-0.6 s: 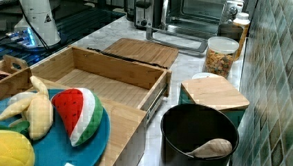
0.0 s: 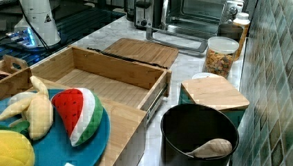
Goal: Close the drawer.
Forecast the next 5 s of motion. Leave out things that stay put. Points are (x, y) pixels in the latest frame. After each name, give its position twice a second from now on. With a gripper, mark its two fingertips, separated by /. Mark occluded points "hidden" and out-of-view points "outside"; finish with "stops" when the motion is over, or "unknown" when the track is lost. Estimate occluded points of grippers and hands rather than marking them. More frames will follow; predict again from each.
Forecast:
wooden drawer with black handle: (100, 84) (100, 84) (100, 84) (100, 84) (100, 84) (100, 84) (99, 85) (94, 88) (81, 99) (68, 109) (59, 117)
black robot gripper: outside outside outside outside outside outside (126, 61)/(129, 61) (121, 64)/(124, 65) (111, 73)/(114, 74) (102, 82)/(105, 83) (93, 89)/(96, 90)

